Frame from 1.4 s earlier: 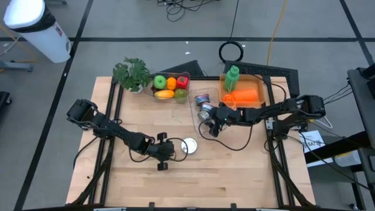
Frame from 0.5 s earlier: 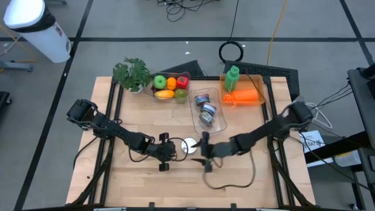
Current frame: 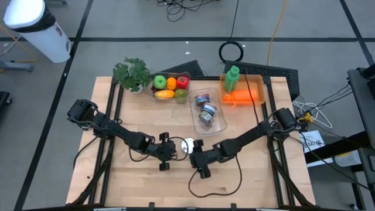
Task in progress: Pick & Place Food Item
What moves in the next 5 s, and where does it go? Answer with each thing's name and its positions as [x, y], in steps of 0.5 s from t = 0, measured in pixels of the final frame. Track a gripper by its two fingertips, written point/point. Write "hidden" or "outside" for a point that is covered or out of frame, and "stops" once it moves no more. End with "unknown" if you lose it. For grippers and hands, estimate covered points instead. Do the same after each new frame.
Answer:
silver tin can: [189, 146] [191, 153] [193, 161] [195, 167] [196, 168] [197, 170] [198, 170] [198, 169] [200, 167] [201, 164] [204, 162]
robot's right gripper: [191, 165]/[189, 155] [192, 162]/[191, 153] [194, 169]/[192, 161] [202, 186]/[199, 178] [187, 193]/[183, 184] [186, 168]/[188, 156] [203, 165]/[209, 154] [205, 165]/[212, 155] [203, 165]/[209, 155] [209, 158]/[216, 149] [217, 155]/[223, 146]

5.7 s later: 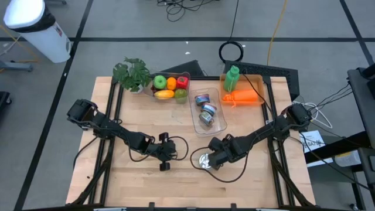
silver tin can: [206, 161] [209, 156] [213, 151] [182, 147] [184, 145] [183, 144] [183, 142] stops
robot's left gripper: [176, 151]/[176, 155] [176, 151]/[176, 155] [176, 151]/[176, 155] [176, 151]/[176, 155] [175, 151]/[176, 156] [174, 147]/[175, 156] [170, 139]/[171, 144] [177, 145]/[177, 149] [177, 141]/[177, 145] [176, 145]/[176, 149] [176, 147]/[175, 151]
robot's right gripper: [213, 157]/[220, 148] [219, 151]/[226, 143] [228, 149]/[236, 142] [220, 151]/[226, 142] [195, 157]/[198, 146] [188, 151]/[192, 140] [187, 152]/[191, 140] [187, 153]/[191, 141] [187, 153]/[191, 142] [187, 154]/[191, 142] [184, 155]/[190, 148]

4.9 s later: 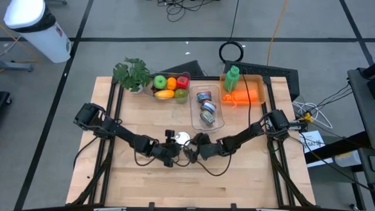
silver tin can: [182, 139] [180, 148] [178, 152] [179, 153] [180, 153] [181, 154] [181, 153] [180, 153] stops
robot's left gripper: [176, 147]/[176, 151] [177, 155]/[176, 159] [174, 151]/[175, 156] [169, 142]/[172, 146] [169, 144]/[173, 150] [171, 143]/[175, 149] [171, 144]/[175, 151] [166, 142]/[171, 148] [166, 142]/[170, 147] stops
robot's right gripper: [184, 154]/[191, 147] [185, 160]/[190, 152] [186, 162]/[191, 154] [186, 162]/[191, 154] [186, 162]/[191, 153] [186, 162]/[191, 153] [186, 162]/[191, 153] [186, 161]/[191, 153] [185, 159]/[191, 152] [185, 158]/[191, 151] [183, 159]/[189, 153]

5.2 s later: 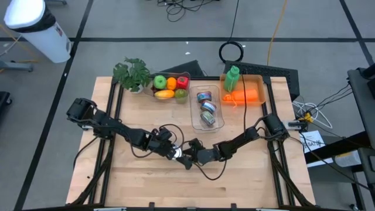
silver tin can: [176, 152] [176, 152] [179, 136] [181, 117] [181, 115] [181, 115] [181, 115] [182, 116] [185, 119] [186, 139] [185, 152]
robot's left gripper: [166, 142]/[169, 145] [167, 143]/[169, 145] [165, 142]/[165, 142] [165, 141]/[165, 141] [161, 133]/[162, 134] [155, 125]/[155, 125] [155, 123]/[155, 124] [169, 120]/[171, 124] [179, 115]/[182, 121] [181, 146]/[181, 149] [178, 157]/[178, 158]
robot's right gripper: [183, 159]/[189, 153] [183, 160]/[189, 153] [183, 161]/[188, 155] [182, 153]/[187, 144] [176, 136]/[181, 124] [178, 125]/[180, 116] [178, 124]/[181, 115] [178, 123]/[181, 113] [182, 123]/[185, 114] [182, 129]/[185, 120] [192, 160]/[193, 150]

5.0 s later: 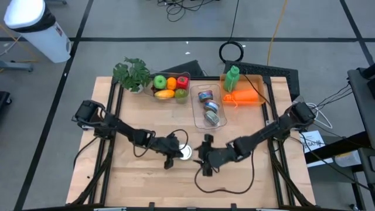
silver tin can: [185, 152] [181, 165] [181, 166] [183, 167] [183, 162] [184, 155] [188, 136] [198, 109] [201, 108] [200, 110] [205, 117]
robot's left gripper: [178, 157]/[178, 158] [180, 160]/[179, 165] [164, 165]/[164, 168] [176, 165]/[176, 167] [176, 165]/[176, 167] [170, 157]/[170, 159] [170, 153]/[170, 156] [171, 148]/[171, 151] stops
robot's right gripper: [192, 160]/[193, 150] [201, 167]/[200, 159] [190, 176]/[191, 162] [183, 171]/[184, 156] [182, 170]/[183, 157] [183, 167]/[184, 154] [187, 143]/[191, 130] [197, 118]/[203, 108] [201, 117]/[207, 108] [201, 119]/[207, 109] [205, 118]/[212, 108]

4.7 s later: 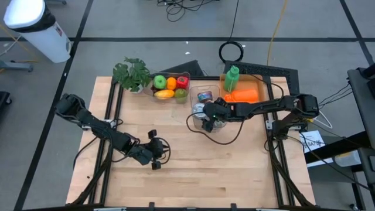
silver tin can: [200, 111] [206, 119] stops
robot's left gripper: [170, 147]/[170, 150] [168, 150]/[168, 153] [142, 129]/[141, 132] [137, 116]/[137, 118] [144, 119]/[144, 122] [147, 119]/[147, 122] stops
robot's right gripper: [201, 118]/[207, 108] [207, 119]/[213, 109] [225, 126]/[228, 113] [233, 130]/[232, 118] [235, 133]/[234, 121] [236, 137]/[234, 124] stops

